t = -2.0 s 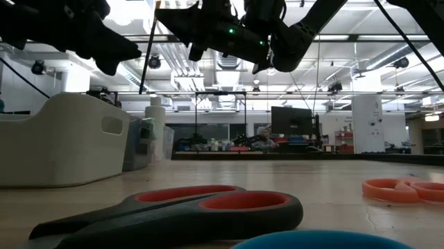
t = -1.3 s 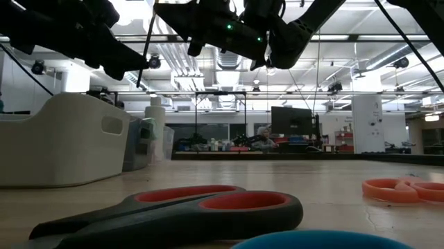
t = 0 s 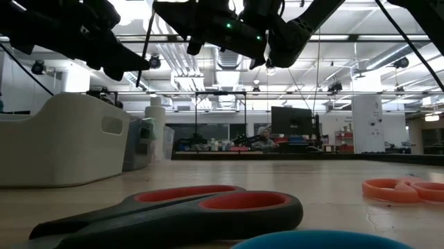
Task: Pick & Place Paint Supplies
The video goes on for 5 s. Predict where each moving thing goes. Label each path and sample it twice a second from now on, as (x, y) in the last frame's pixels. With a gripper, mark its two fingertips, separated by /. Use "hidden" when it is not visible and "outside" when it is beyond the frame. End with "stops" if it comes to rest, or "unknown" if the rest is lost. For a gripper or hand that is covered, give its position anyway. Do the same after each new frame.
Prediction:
black paintbrush with tan bristles: (146, 42) (145, 43) (143, 44) (143, 44) (142, 44) (142, 44) (142, 44) (143, 45) (143, 45) (139, 52) (132, 62)
robot's left gripper: (149, 65)/(149, 65) (148, 67)/(148, 67) (148, 69)/(147, 68) (147, 69)/(147, 69) (148, 69)/(147, 68) (147, 71)/(146, 71) (147, 71)/(146, 70) (147, 71)/(146, 70) (147, 71)/(146, 70) (144, 76)/(144, 75) (90, 91)/(89, 90)
robot's right gripper: (153, 7)/(153, 7) (153, 7)/(153, 7) (146, 10)/(146, 10) (144, 11)/(144, 11) (144, 11)/(144, 11) (144, 12)/(144, 12) (145, 11)/(145, 16) (145, 8)/(147, 27) (148, 8)/(149, 28) (170, 21)/(174, 39) (181, 42)/(188, 59)

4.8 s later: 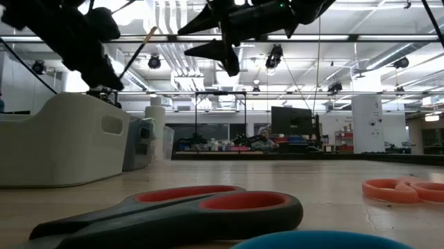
robot's left gripper: (121, 87)/(121, 86) (70, 96)/(69, 95) (54, 130)/(52, 130) (45, 147)/(44, 147) (54, 145)/(52, 145) (54, 145)/(50, 145) (66, 138)/(60, 138) (133, 82)/(130, 81) (147, 64)/(144, 64) (147, 81)/(144, 82) (148, 44)/(146, 43)
robot's right gripper: (179, 35)/(185, 53) (184, 51)/(191, 65) (184, 52)/(192, 67) (184, 52)/(192, 67) (184, 52)/(192, 67) (184, 52)/(192, 67) (184, 52)/(192, 67) (183, 48)/(190, 63) (177, 6)/(181, 23) outside outside/(225, 4)

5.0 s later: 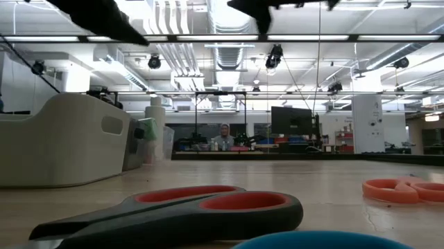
robot's left gripper: (148, 44)/(146, 43) (144, 4)/(143, 4) (145, 20)/(144, 20) (146, 32)/(144, 33) (145, 32)/(144, 33) (143, 56)/(140, 58) (147, 42)/(147, 41) (146, 28)/(143, 26) (146, 31)/(143, 31) stops
robot's right gripper: outside/(225, 4) (283, 32)/(284, 48) (293, 37)/(296, 52) (323, 33)/(329, 44) (359, 58)/(371, 63) (393, 59)/(404, 61) outside outside outside outside outside

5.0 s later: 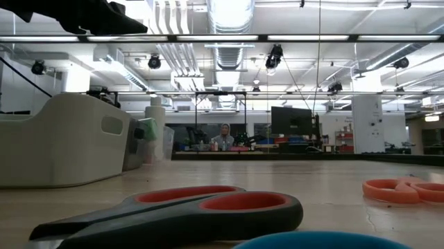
black paintbrush with pointed tip: hidden hidden hidden (392, 169) (376, 168) (355, 167) (341, 166) (328, 165) (321, 165) (319, 165) (317, 165)
black paintbrush with silver ferrule: hidden hidden hidden hidden hidden hidden (405, 172) (398, 171) stops
robot's right gripper: outside outside outside outside outside (443, 177)/outside (322, 145)/(329, 149) (275, 93)/(280, 99) (273, 89)/(277, 95) (273, 90)/(277, 96) (293, 106)/(290, 105)

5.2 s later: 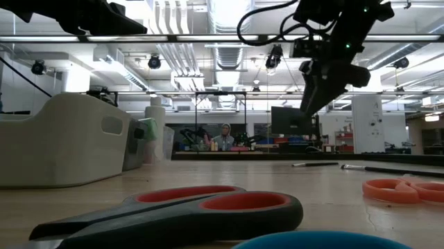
black paintbrush with pointed tip: (316, 165) (316, 165) (316, 165) (317, 165) (317, 165) (318, 165) (320, 165) (320, 165) (322, 162) (323, 152) (287, 118)
robot's right gripper: (308, 116)/(303, 112) (309, 125)/(301, 124) (314, 146)/(306, 143) (314, 156)/(307, 154) (319, 168)/(312, 165) (308, 178)/(303, 176) (306, 177)/(305, 177) (305, 176)/(305, 176) (305, 164)/(305, 164) (303, 157)/(303, 157) (268, 108)/(268, 108)

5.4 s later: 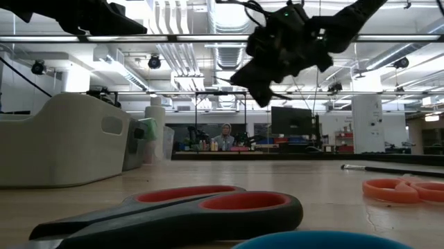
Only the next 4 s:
black paintbrush with pointed tip: (253, 89) (194, 91) (155, 92) (124, 93) (110, 94) (109, 95) (108, 91) stops
white bottle: (155, 129) (155, 129) (155, 129) (154, 129) (146, 130) stops
clear plastic bin: (164, 143) (164, 143) (164, 143) (163, 143) (155, 144) stops
robot's left gripper: (146, 32)/(143, 32) (145, 33)/(142, 33) (140, 46)/(136, 47) (133, 59)/(128, 60) (129, 65)/(124, 66) stops
robot's right gripper: (229, 81)/(229, 81) (171, 78)/(171, 78) (135, 85)/(135, 85) (108, 80)/(108, 80) (92, 78)/(92, 78) (92, 76)/(92, 76) (91, 67)/(91, 67) (89, 58)/(89, 58) (88, 59)/(88, 59)

